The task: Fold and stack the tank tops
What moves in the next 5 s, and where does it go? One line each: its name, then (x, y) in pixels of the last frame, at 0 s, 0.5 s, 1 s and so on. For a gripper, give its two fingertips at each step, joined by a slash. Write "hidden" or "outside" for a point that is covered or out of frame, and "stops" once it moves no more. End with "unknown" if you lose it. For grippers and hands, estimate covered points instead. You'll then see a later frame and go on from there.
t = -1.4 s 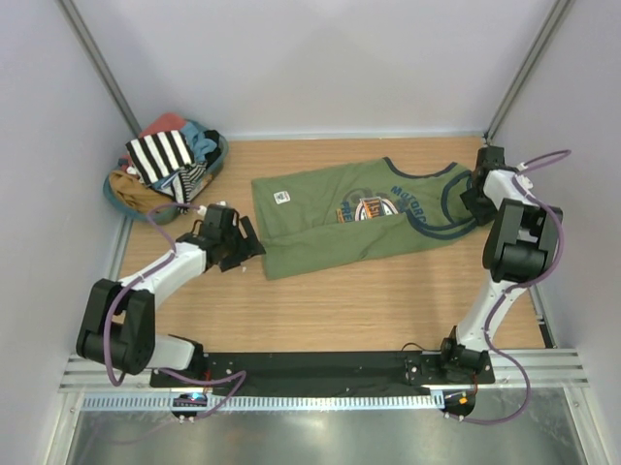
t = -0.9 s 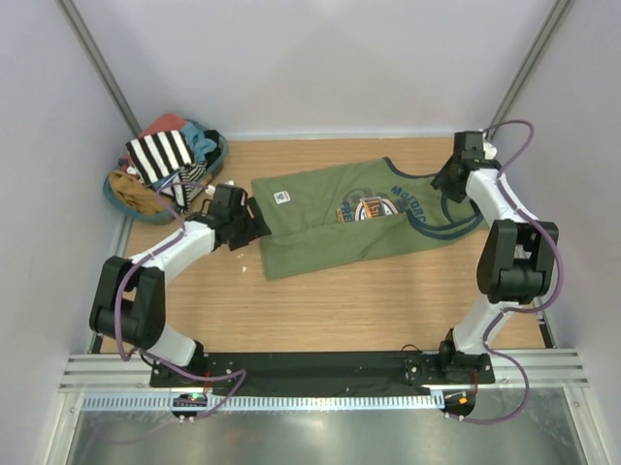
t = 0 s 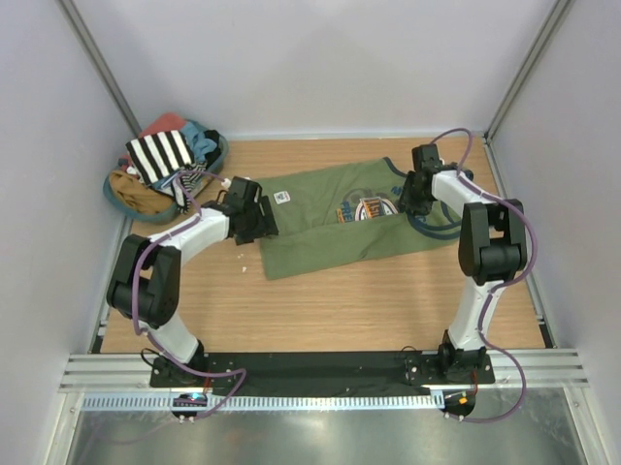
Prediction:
green tank top with navy trim: (364, 214) (364, 214) (364, 214) (364, 213) (366, 211) (366, 211) (366, 211) (366, 211) (366, 211) (366, 207) (365, 201)
robot's left gripper: (255, 240)/(276, 232) (259, 239)/(273, 235) (267, 241)/(267, 241) (262, 231)/(263, 231) (250, 226)/(268, 219) (239, 189)/(261, 178) (240, 195)/(263, 184) (245, 190)/(266, 180) (252, 184)/(263, 179) (262, 173)/(262, 173) (261, 165)/(261, 165)
robot's right gripper: (402, 211)/(413, 214) (406, 212)/(406, 212) (405, 211)/(406, 211) (408, 199)/(409, 200) (397, 195)/(408, 199) (390, 147)/(404, 151) (378, 161)/(393, 165) (377, 160)/(388, 162) (379, 159)/(385, 160) (384, 157)/(384, 157) (387, 159)/(388, 159)

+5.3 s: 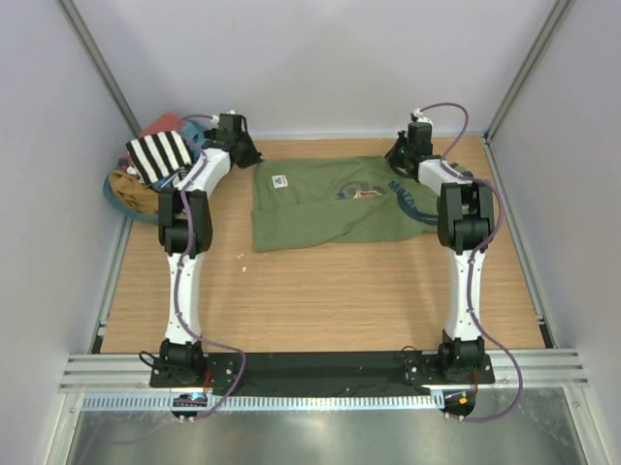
green tank top with navy trim: (365, 201) (365, 205) (365, 208) (365, 212) stops
robot's left gripper: (261, 160)/(261, 160) (257, 162)/(258, 162) (256, 181)/(256, 181) (256, 193)/(257, 193) (253, 199)/(253, 198) (257, 220)/(257, 220) (241, 224)/(253, 218) (260, 208)/(269, 203) (262, 235)/(263, 235) (256, 233)/(260, 231) (255, 219)/(261, 216)
robot's right gripper: (387, 157)/(387, 157) (390, 156)/(391, 156) (395, 173)/(396, 173) (398, 188)/(398, 188) (400, 187)/(401, 187) (404, 201)/(407, 202) (410, 199)/(426, 208) (399, 197)/(406, 201) (408, 222)/(408, 222) (417, 209)/(422, 212) (443, 177)/(444, 178)

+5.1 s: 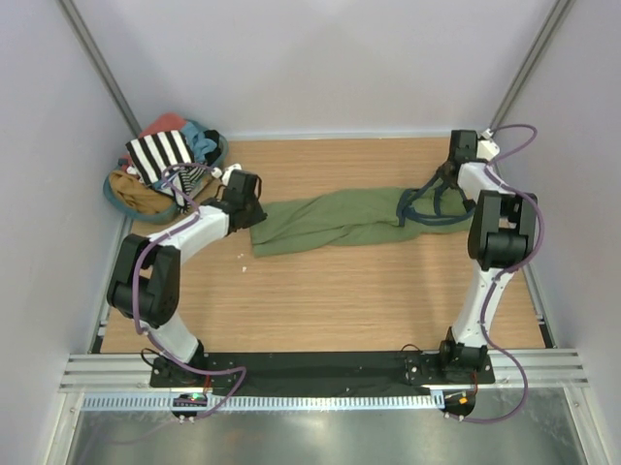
robot's left gripper: (256, 219)/(262, 216) (261, 220)/(267, 218) (264, 221)/(270, 219) (265, 224)/(271, 221) (269, 231)/(273, 229) (269, 231)/(273, 229) (268, 231)/(273, 230) (269, 229)/(273, 228) (268, 226)/(271, 225) (262, 227)/(267, 226) (236, 221)/(255, 213)
robot's right gripper: (444, 176)/(448, 181) (435, 167)/(449, 178) (433, 168)/(446, 176) (443, 170)/(444, 171) (451, 156)/(452, 156) (441, 156)/(451, 162) (442, 168)/(442, 168) (456, 164)/(456, 164) (469, 197)/(469, 197) (474, 184)/(486, 206) (464, 190)/(480, 215)

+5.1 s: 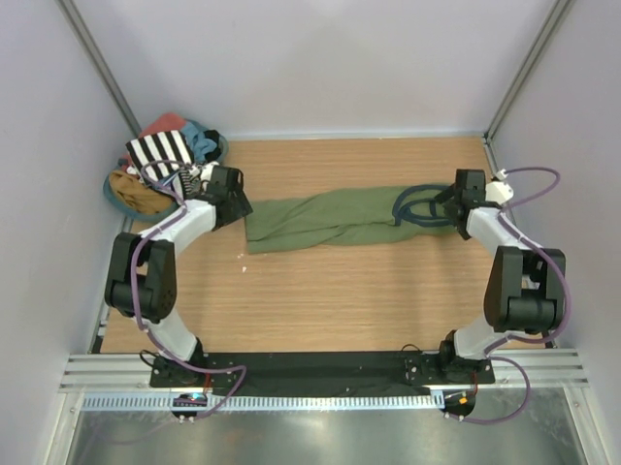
robot's left gripper: (224, 222)/(245, 212) (230, 219)/(249, 209) (243, 214)/(245, 213) (244, 227)/(244, 227) (239, 247)/(258, 237) (255, 227)/(261, 223) (265, 246)/(266, 245) (314, 304)/(315, 304) (305, 321)/(333, 318) (283, 294)/(311, 292) (310, 288)/(333, 288)
robot's right gripper: (444, 203)/(463, 228) (432, 227)/(449, 251) (439, 226)/(442, 229) (444, 214)/(445, 214) (438, 199)/(438, 200) (437, 200)/(437, 200) (430, 188)/(430, 189) (406, 161)/(406, 161) (392, 151)/(400, 159) (401, 189)/(416, 202) (395, 239)/(412, 250)

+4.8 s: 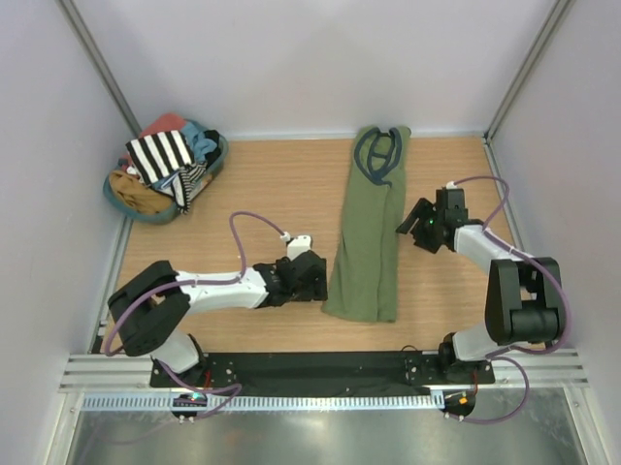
green tank top with navy trim: (370, 225) (370, 225) (370, 225) (360, 227) (347, 234) (343, 236) (343, 236) (343, 237) (342, 231) (342, 220) (342, 209)
robot's left gripper: (298, 290)/(324, 290) (323, 290)/(340, 289) (337, 295)/(338, 294) (325, 306)/(325, 306) (320, 315)/(320, 315) (300, 321)/(313, 319) (300, 322)/(313, 321) (308, 326)/(311, 326) (311, 326)/(311, 326) (313, 274)/(313, 274) (307, 237)/(307, 237)
robot's right gripper: (397, 231)/(415, 243) (392, 236)/(407, 246) (392, 203)/(405, 212) (370, 193)/(371, 194) (367, 213)/(381, 218) (380, 264)/(395, 269) (372, 311)/(389, 316) (374, 329)/(377, 330) (373, 314)/(373, 314) (364, 274)/(364, 274) (369, 236)/(369, 236)

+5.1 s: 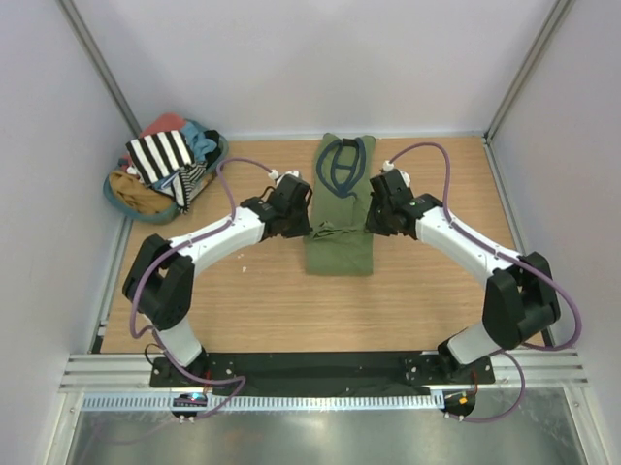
green tank top with navy trim: (342, 205) (342, 201) (342, 196) (343, 192) (343, 192) (343, 192) (343, 192) (343, 194) (342, 204) (336, 215) (336, 216)
robot's left gripper: (307, 231)/(307, 231) (310, 212)/(310, 212) (313, 198)/(314, 198) (299, 196)/(316, 190) (292, 220)/(313, 214) (304, 238)/(322, 235) (314, 240)/(318, 240) (312, 246)/(312, 246) (310, 257)/(310, 257) (299, 275)/(310, 273) (295, 279)/(314, 277)
robot's right gripper: (369, 229)/(369, 229) (369, 216)/(369, 216) (367, 199)/(367, 199) (359, 191)/(377, 198) (365, 218)/(385, 224) (358, 237)/(374, 241) (364, 243)/(368, 244) (367, 248)/(367, 248) (374, 256)/(375, 256) (379, 271)/(396, 276) (359, 279)/(378, 281)

